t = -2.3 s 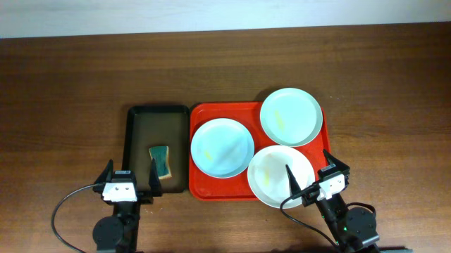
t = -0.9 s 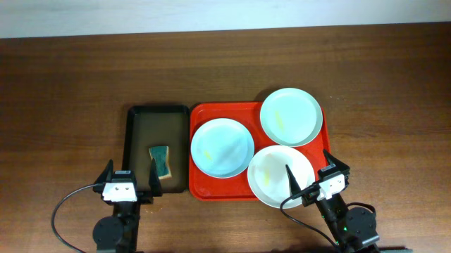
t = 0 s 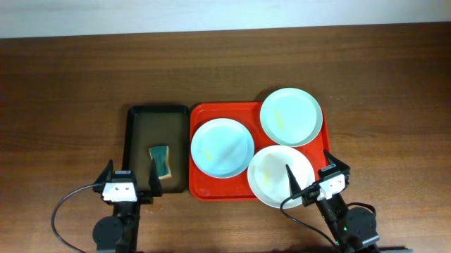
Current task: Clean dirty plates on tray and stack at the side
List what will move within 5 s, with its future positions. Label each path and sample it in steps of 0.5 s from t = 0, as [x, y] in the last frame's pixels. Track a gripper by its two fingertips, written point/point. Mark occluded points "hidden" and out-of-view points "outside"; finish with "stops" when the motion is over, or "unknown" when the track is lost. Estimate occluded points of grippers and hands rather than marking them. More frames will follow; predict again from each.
robot's left gripper: [114, 160]/[152, 160] [114, 160]/[152, 160] [114, 160]/[152, 160] [114, 160]/[152, 160] [112, 158]/[151, 157] [71, 145]/[123, 143] [128, 148]/[146, 145] [140, 154]/[142, 153] [141, 155]/[148, 154] stops
robot's right gripper: [289, 166]/[323, 151] [289, 166]/[323, 151] [289, 166]/[323, 151] [289, 166]/[323, 151] [291, 163]/[326, 150] [307, 151]/[348, 138] [262, 131]/[285, 125] [264, 136]/[277, 136] [248, 140]/[256, 140] stops

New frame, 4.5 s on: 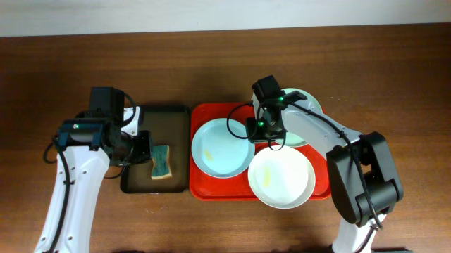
green and yellow sponge: [160, 162] [160, 162] [160, 162] [160, 162] [160, 162] [160, 162] [159, 158] [161, 146] [164, 142] [167, 142] [183, 134]
robot's left gripper: [142, 154]/[150, 153] [142, 154]/[150, 153] [142, 154]/[150, 153] [157, 161]/[169, 160] [156, 161]/[167, 160] [152, 163]/[162, 162] [160, 164]/[160, 164] [161, 138]/[161, 138] [164, 143]/[164, 143] [164, 140]/[164, 140] [172, 135]/[172, 135]

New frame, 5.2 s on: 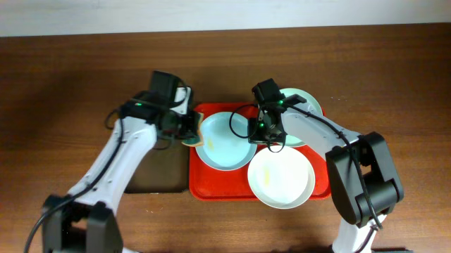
green and yellow sponge: [193, 129] [205, 139] [225, 144] [212, 138] [219, 143] [212, 141] [214, 141] [217, 142] [215, 139] [219, 142] [206, 135]
robot's left gripper: [195, 129]/[195, 129] [210, 139]/[210, 139] [226, 144]/[226, 144] [213, 137]/[213, 137] [222, 144]/[222, 144] [210, 137]/[210, 137] [227, 139]/[227, 139] [219, 140]/[219, 140] [224, 141]/[224, 141] [215, 140]/[215, 140] [208, 136]/[208, 136]

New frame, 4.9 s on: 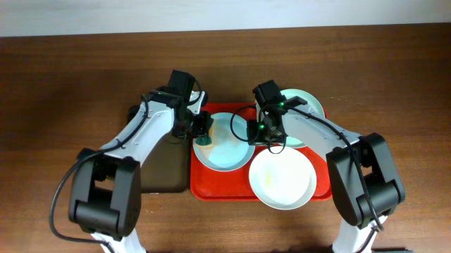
green and yellow sponge: [204, 133] [213, 144] [204, 137] [173, 147] [176, 150] [181, 150] [168, 157] [159, 159] stops
light blue plate: [224, 142] [224, 142] [224, 143] [224, 143] [224, 143] [224, 143] [224, 143] [224, 143] [224, 143] [224, 138] [208, 120]
robot's left gripper: [207, 133]/[207, 133] [212, 145]/[212, 145] [220, 145]/[220, 145] [164, 147]/[164, 147] [177, 150]/[177, 150] [185, 150]/[185, 150] [167, 158]/[167, 158] [148, 160]/[169, 156] [100, 135]/[135, 120] stops
robot's right gripper: [253, 141]/[253, 141] [253, 141]/[253, 141] [253, 141]/[253, 141] [253, 141]/[253, 141] [253, 141]/[253, 141] [253, 141]/[253, 141] [253, 141]/[254, 141] [249, 141]/[258, 141] [248, 140]/[257, 140] [254, 139]/[254, 139] [247, 115]/[247, 115]

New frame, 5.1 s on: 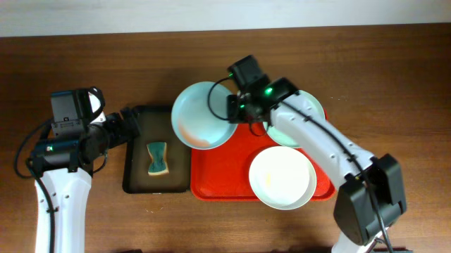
light blue plate: [204, 115] [165, 112] [155, 87] [143, 85] [140, 78] [158, 89] [190, 113] [251, 99] [311, 98] [354, 130] [367, 148]
robot's right gripper: [236, 113]/[236, 113] [197, 101]/[197, 101] [183, 65]/[184, 65] [161, 65]/[161, 65] [161, 54]/[161, 54] [202, 94]/[202, 94] [225, 104]/[225, 104] [285, 100]/[285, 100] [347, 106]/[347, 107] [396, 139]/[396, 139] [384, 175]/[384, 176]

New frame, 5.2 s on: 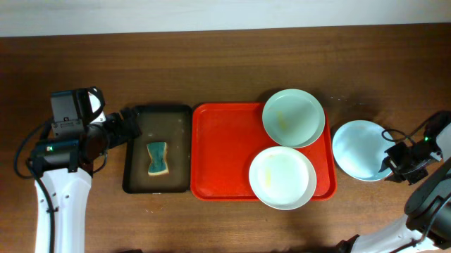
white plate: [283, 178] [283, 178] [283, 178] [279, 177] [258, 167] [256, 167] [250, 165] [241, 159] stops
robot's left gripper: [100, 135]/[135, 120] [100, 135]/[135, 120] [100, 135]/[135, 120] [100, 135]/[135, 120] [100, 135]/[135, 120] [100, 135]/[135, 120] [100, 135]/[135, 120] [100, 135]/[135, 120] [100, 135]/[135, 120] [100, 135]/[135, 120] [120, 147]/[145, 139]
robot's right gripper: [380, 172]/[384, 178] [333, 162]/[349, 170] [307, 185]/[317, 188] [311, 187]/[311, 187] [272, 175]/[273, 175] [279, 170]/[293, 172] [274, 166]/[280, 167] [276, 170]/[277, 170] [260, 159]/[268, 161] [268, 162]/[268, 162] [268, 165]/[270, 165]

